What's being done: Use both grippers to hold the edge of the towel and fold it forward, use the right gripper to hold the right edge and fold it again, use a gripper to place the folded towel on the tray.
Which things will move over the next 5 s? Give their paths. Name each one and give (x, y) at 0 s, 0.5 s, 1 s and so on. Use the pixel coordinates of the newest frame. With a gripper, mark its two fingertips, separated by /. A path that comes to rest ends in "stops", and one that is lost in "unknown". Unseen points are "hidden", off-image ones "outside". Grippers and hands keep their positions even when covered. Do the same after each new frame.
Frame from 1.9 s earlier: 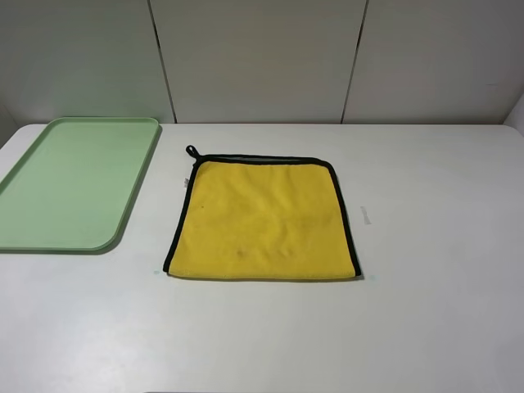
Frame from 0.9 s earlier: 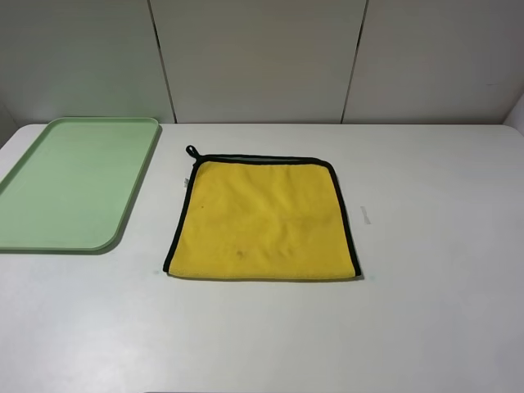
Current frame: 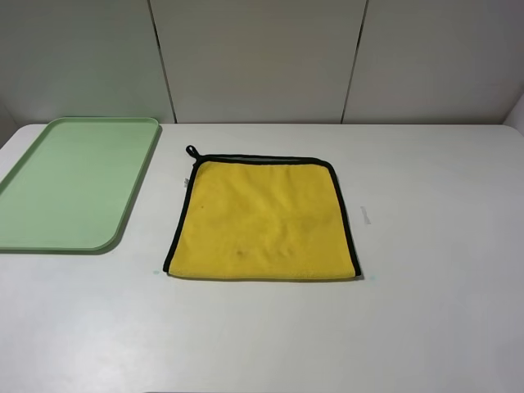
left gripper: outside outside outside outside outside (55, 237)/(60, 227) (104, 217)/(107, 197) (166, 224)/(166, 185) (185, 259)/(188, 216) (185, 277)/(188, 234) (186, 280)/(189, 238)
right gripper: outside outside (491, 179)/(487, 161) (463, 200)/(462, 174) (416, 234)/(419, 196) (377, 261)/(382, 213) (368, 257)/(374, 211) (366, 255)/(372, 210) (358, 261)/(362, 217) (343, 270)/(347, 226) (340, 280)/(343, 237)

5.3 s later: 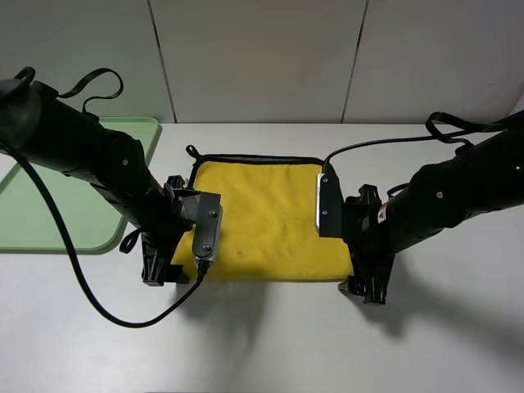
yellow towel with black trim: (263, 219) (263, 219) (263, 217) (263, 215) (260, 212) (254, 208) (247, 204) (243, 205) (231, 214) (223, 216) (224, 215)
left gripper: (187, 279)/(190, 238) (189, 278)/(191, 239) (196, 261)/(196, 251) (197, 248)/(197, 244) (183, 234)/(184, 229) (160, 210)/(161, 205) (138, 185)/(139, 180) (153, 186)/(154, 181) (158, 194)/(160, 189) (159, 197)/(160, 186) (167, 208)/(162, 175)
right gripper: (339, 287)/(341, 244) (335, 283)/(339, 244) (338, 270)/(340, 259) (339, 262)/(340, 257) (342, 254)/(344, 249) (348, 231)/(350, 225) (355, 207)/(357, 201) (339, 191)/(342, 186) (310, 183)/(313, 178) (301, 199)/(306, 188) (295, 209)/(307, 175)

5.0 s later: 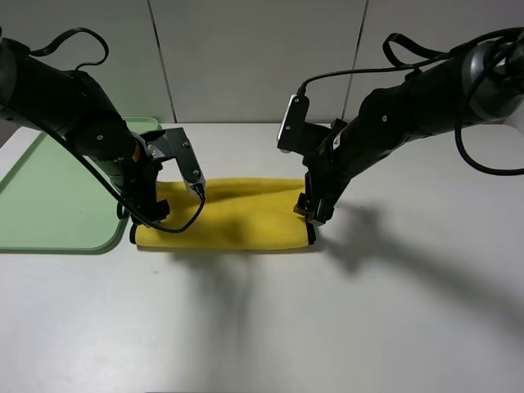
left gripper: (168, 209)/(162, 174) (169, 212)/(162, 170) (170, 212)/(163, 170) (171, 212)/(164, 170) (171, 212)/(164, 170) (173, 210)/(165, 169) (174, 209)/(166, 167) (175, 209)/(166, 167) (180, 207)/(158, 173) (188, 205)/(144, 186) (189, 218)/(136, 205)
right gripper: (295, 210)/(307, 174) (296, 212)/(309, 171) (363, 204)/(365, 174) (435, 200)/(425, 181) (519, 292)/(515, 267) outside outside outside outside outside outside

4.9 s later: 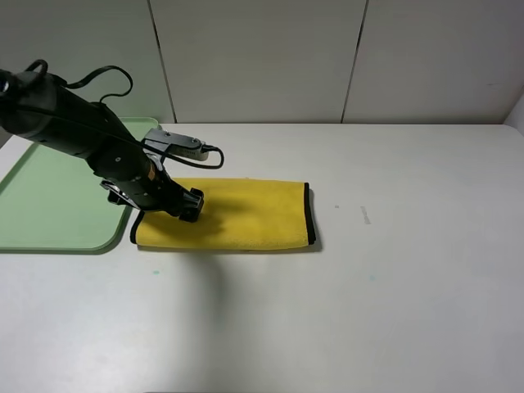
yellow towel with black trim: (224, 214) (233, 212) (241, 210) (249, 208) (249, 207) (249, 206) (248, 206) (269, 208) (278, 211) (285, 215) (290, 218)
left gripper: (189, 219)/(133, 205) (192, 216)/(149, 205) (194, 214)/(165, 205) (196, 211)/(181, 205) (201, 197)/(189, 192) (206, 182)/(196, 178) (211, 167)/(203, 165) (275, 191)/(263, 185) (307, 213)/(280, 199) (310, 202)/(267, 183) (286, 161)/(227, 139)

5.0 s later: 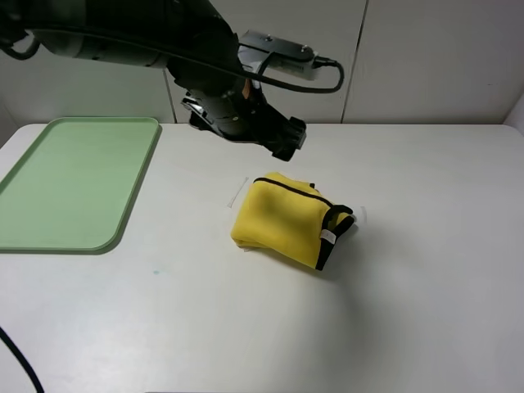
yellow towel with black trim: (291, 219) (291, 220) (292, 222) (294, 223) (295, 223) (226, 191) (140, 170) (103, 186) (78, 188) (84, 184) (86, 182)
left gripper: (284, 157)/(224, 136) (278, 190)/(223, 170) (293, 223)/(242, 205) (292, 223)/(258, 212) (282, 220)/(272, 216) (217, 169)/(210, 167) (132, 153)/(126, 151) (92, 180)/(85, 178) (69, 187)/(58, 183) (79, 182)/(41, 173) (66, 153)/(14, 142)

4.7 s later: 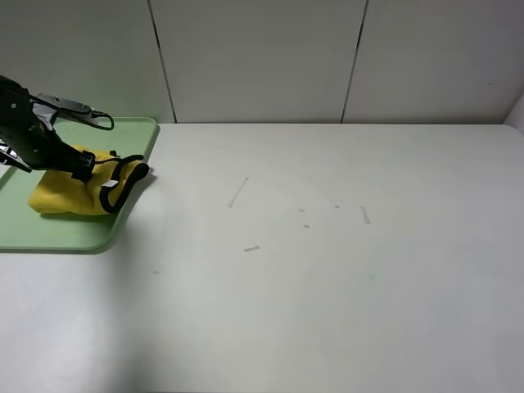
left gripper: (82, 180)/(34, 170) (60, 144)/(9, 133) (51, 157)/(33, 144) (36, 190)/(42, 174) (26, 256)/(31, 239) outside outside outside outside outside outside

